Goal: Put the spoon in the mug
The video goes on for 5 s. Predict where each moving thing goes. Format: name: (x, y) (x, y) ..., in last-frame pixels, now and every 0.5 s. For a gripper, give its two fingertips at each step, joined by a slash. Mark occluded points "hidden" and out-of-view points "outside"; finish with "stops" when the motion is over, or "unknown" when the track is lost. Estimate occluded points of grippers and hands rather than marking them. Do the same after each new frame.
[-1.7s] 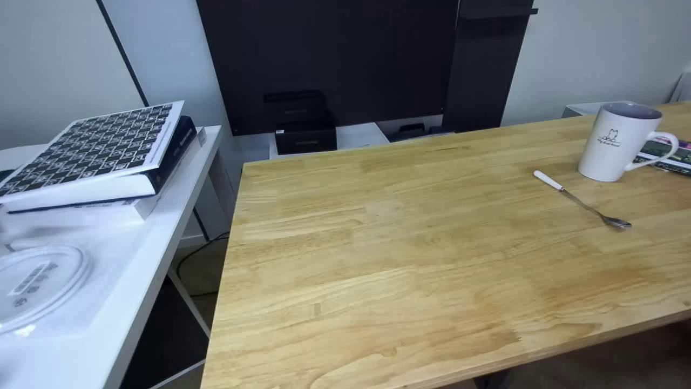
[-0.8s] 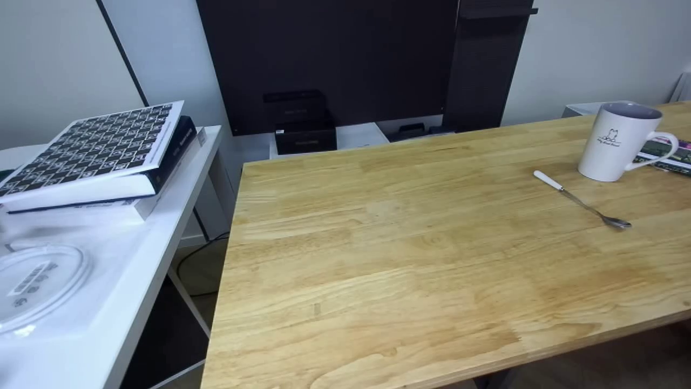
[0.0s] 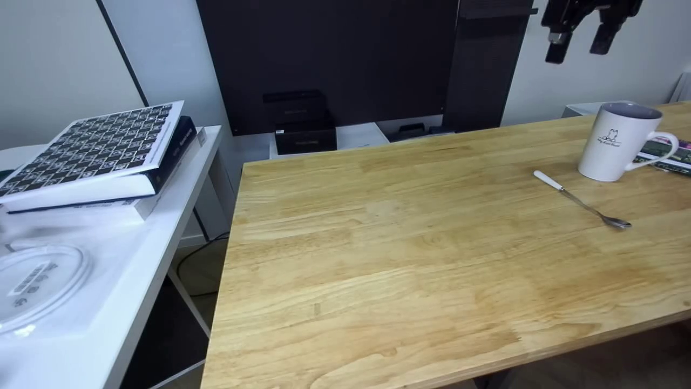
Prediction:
metal spoon with white handle: (583, 202) (583, 202) (583, 202) (583, 202) (583, 202) (583, 202) (583, 202) (583, 202) (580, 195) (576, 185) (573, 176)
gripper: (594, 54)/(553, 63) (569, 89)/(531, 98) (580, 105)/(542, 115) (582, 108)/(543, 118) (574, 119)/(537, 129) (576, 150)/(541, 162) (572, 160)/(537, 173) (568, 167)/(535, 182) (557, 178)/(539, 186) (551, 179)/(546, 182) (542, 161)/(537, 164)

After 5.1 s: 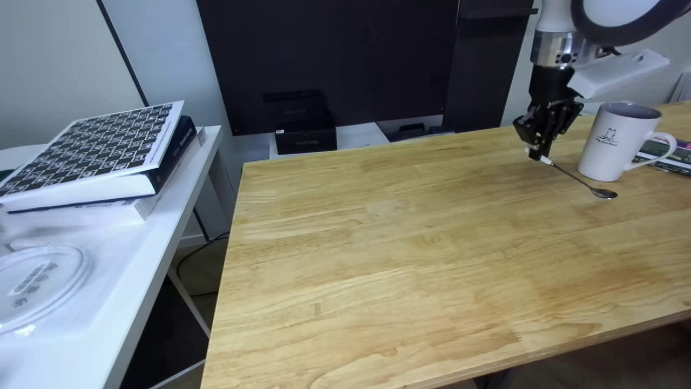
metal spoon with white handle: (572, 175) (588, 117) (604, 58) (610, 54) (618, 51) (626, 62) (635, 72) (628, 79) (621, 86) (615, 100) (614, 115)
gripper: (540, 156)/(534, 158) (544, 108)/(539, 111) (567, 42)/(561, 46) (583, 18)/(575, 21) (599, 17)/(590, 21) (610, 23)/(601, 27) (617, 36)/(608, 40) (616, 40)/(606, 43) (612, 46)/(603, 49) (614, 68)/(605, 71) (625, 77)/(599, 84)

